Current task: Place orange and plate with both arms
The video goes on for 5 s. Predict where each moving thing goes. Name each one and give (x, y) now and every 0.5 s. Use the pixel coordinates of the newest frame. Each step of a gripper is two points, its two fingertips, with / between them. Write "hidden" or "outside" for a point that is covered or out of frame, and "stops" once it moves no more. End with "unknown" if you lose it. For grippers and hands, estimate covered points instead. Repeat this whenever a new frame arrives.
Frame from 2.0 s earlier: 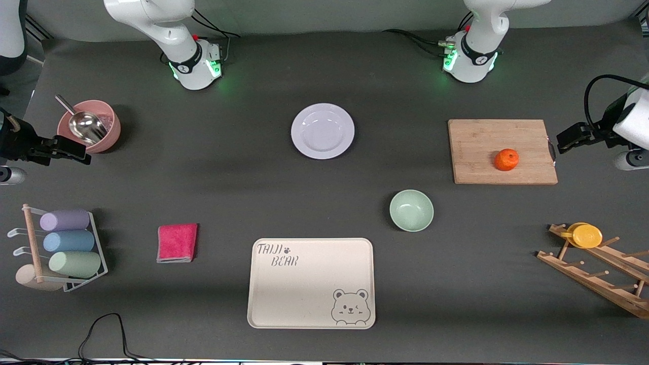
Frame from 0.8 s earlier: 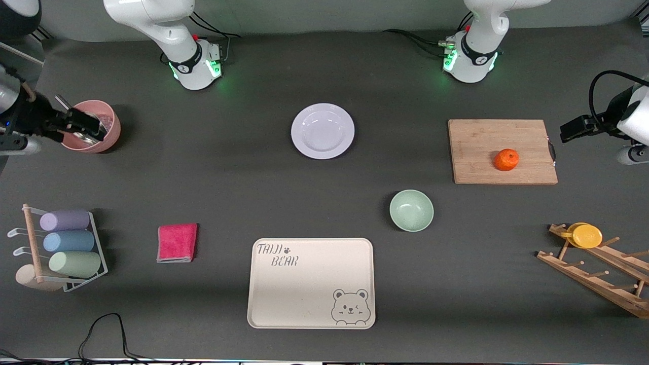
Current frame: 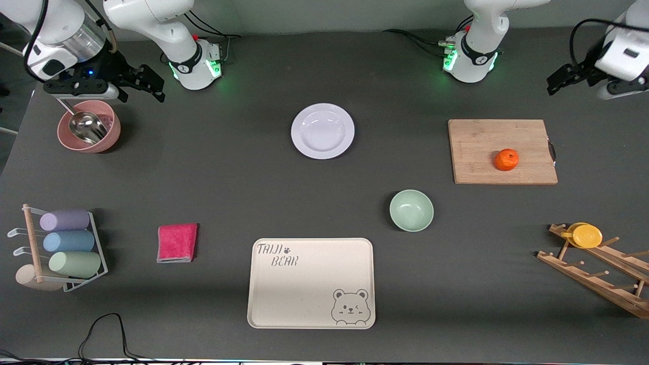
orange: (506, 159) (506, 159) (506, 159) (506, 159) (509, 162) (525, 165) (573, 153) (553, 148) (513, 144) (425, 139) hidden
robot's left gripper: (551, 92)/(588, 83) (510, 128)/(538, 123) (494, 149)/(521, 146) (493, 157)/(519, 154) (498, 161)/(516, 159) (506, 168)/(526, 167) (555, 155)/(580, 152) (585, 135)/(614, 131) (525, 139)/(552, 136) (407, 142)/(432, 136) (330, 137)/(351, 132)
robot's right gripper: (128, 100)/(162, 100) (142, 104)/(171, 100) (187, 121)/(202, 112) (225, 129)/(231, 117) (240, 131)/(242, 119) (243, 134)/(245, 124) (244, 136)/(246, 126) (247, 134)/(249, 129) stops

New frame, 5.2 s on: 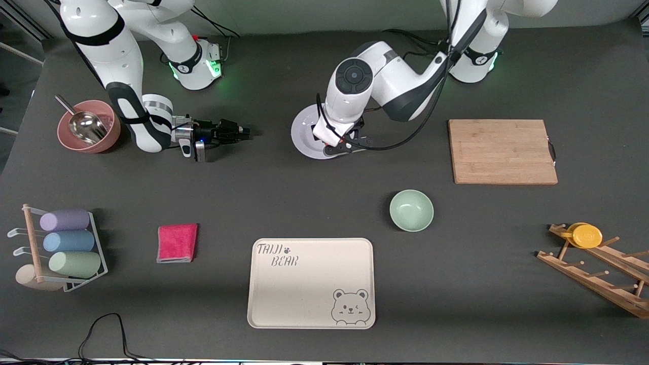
orange: hidden hidden hidden (326, 135) (326, 135) (326, 135) (326, 135) (326, 135) (327, 136) (325, 140) (315, 144)
lavender plate: (322, 131) (322, 131) (322, 131) (322, 131) (322, 131) (322, 131) (322, 131) (323, 131) (323, 132) (322, 135) (311, 139)
robot's left gripper: (324, 138)/(344, 134) (320, 134)/(338, 131) (318, 132)/(335, 130) (315, 134)/(337, 130) (317, 140)/(342, 135) (390, 171)/(421, 161) (497, 190)/(532, 181) (550, 164)/(591, 155) (562, 154)/(604, 145) (555, 153)/(597, 146) (567, 152)/(611, 144)
robot's right gripper: (248, 136)/(250, 131) (249, 136)/(250, 131) (249, 137)/(250, 132) (251, 137)/(252, 132) (256, 138)/(257, 133) (277, 137)/(277, 132) (292, 140)/(293, 135) (298, 140)/(299, 135) (300, 139)/(300, 138) (297, 141)/(297, 140) (281, 142)/(281, 141)

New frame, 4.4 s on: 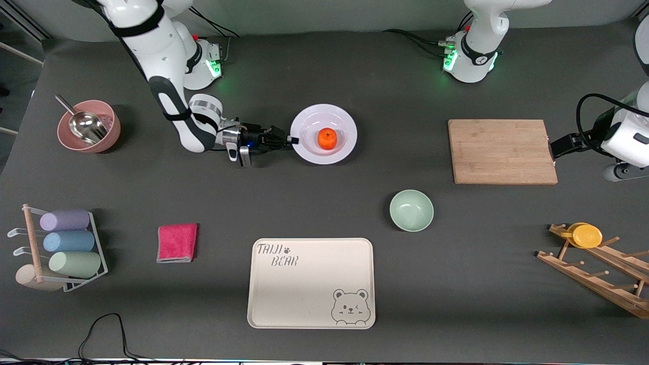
orange: (327, 139) (317, 143) (313, 177) (313, 235) (314, 286) (317, 282) (316, 281) stops
lavender plate: (323, 134) (313, 138) (309, 171) (310, 228) (311, 280) (314, 277) (313, 275) stops
robot's left gripper: (557, 154)/(598, 146) (564, 153)/(608, 145) (575, 143)/(621, 135) (574, 141)/(620, 133) (576, 142)/(621, 133) (569, 143)/(613, 136) (564, 130)/(605, 122) (567, 128)/(609, 121) (567, 127)/(610, 122) stops
robot's right gripper: (299, 142)/(299, 142) (282, 140)/(282, 140) (281, 179)/(281, 179) (279, 248)/(279, 248) (280, 287)/(280, 286) (285, 282)/(285, 282) (284, 281)/(285, 281) (280, 281)/(283, 280) (266, 280)/(272, 280) (236, 270)/(246, 269) (155, 233)/(180, 225)

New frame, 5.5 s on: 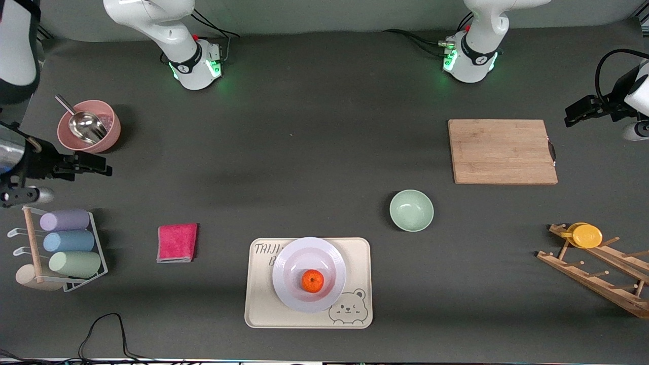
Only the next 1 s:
robot's right gripper: (75, 176)/(110, 172) (61, 170)/(98, 167) (58, 170)/(95, 167)

